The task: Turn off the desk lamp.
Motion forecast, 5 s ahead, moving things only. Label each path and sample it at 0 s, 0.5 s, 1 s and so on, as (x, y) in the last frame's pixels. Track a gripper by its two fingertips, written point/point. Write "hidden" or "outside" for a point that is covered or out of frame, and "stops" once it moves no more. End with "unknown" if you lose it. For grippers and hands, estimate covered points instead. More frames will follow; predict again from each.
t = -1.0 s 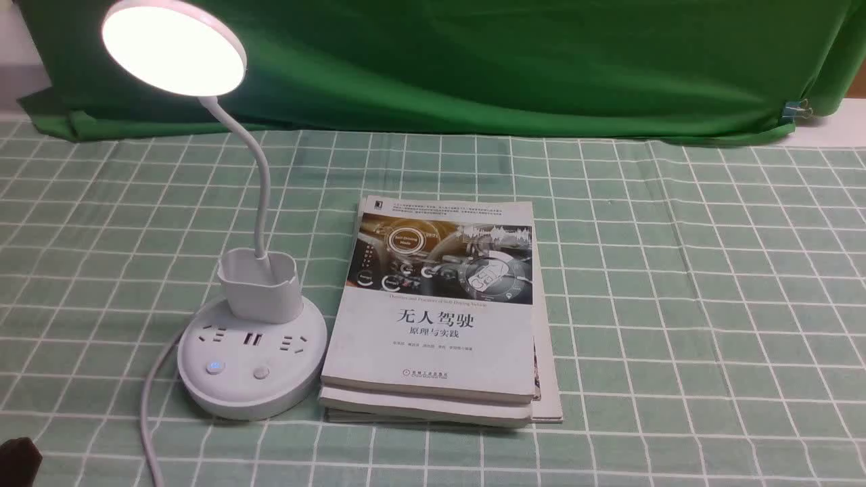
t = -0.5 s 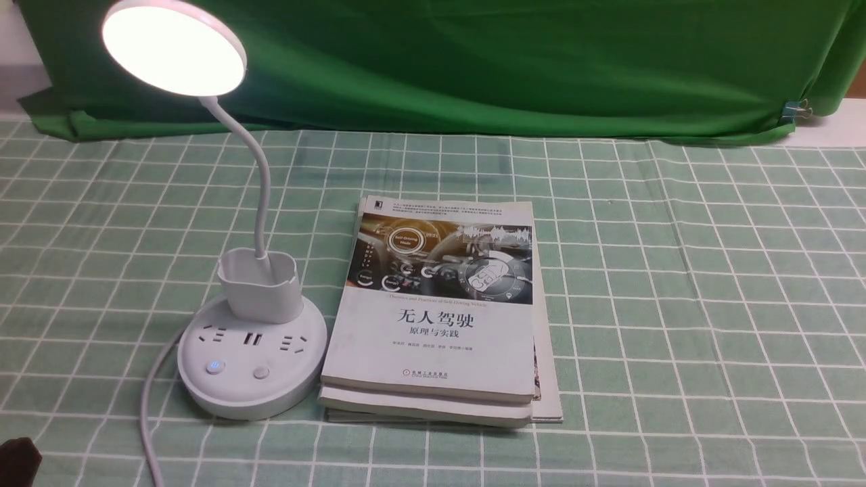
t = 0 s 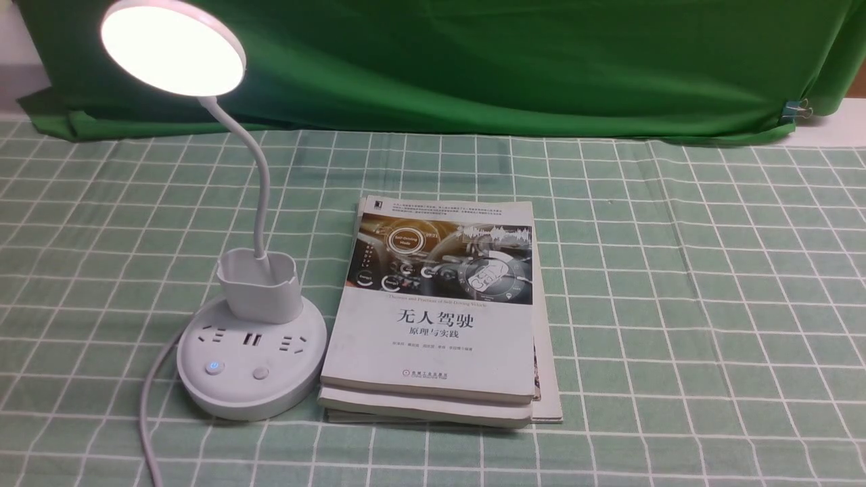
robot's left gripper: outside (80, 385)/(80, 385) (236, 377)/(236, 377) (274, 350)/(274, 350) (276, 359)/(276, 359) (276, 344)/(276, 344) (277, 353)/(277, 353) (275, 341)/(275, 341) (251, 335)/(251, 335) (131, 359)/(131, 359) (104, 375)/(104, 375)

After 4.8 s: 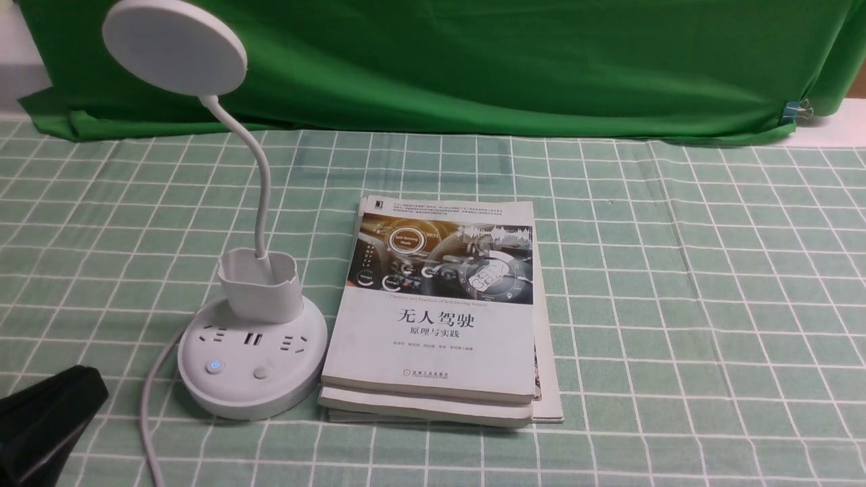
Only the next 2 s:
robot's left gripper: (101, 371)/(102, 371) (104, 375)/(104, 375) (32, 380)/(32, 380) (32, 440)/(33, 440) (32, 440)/(33, 440)

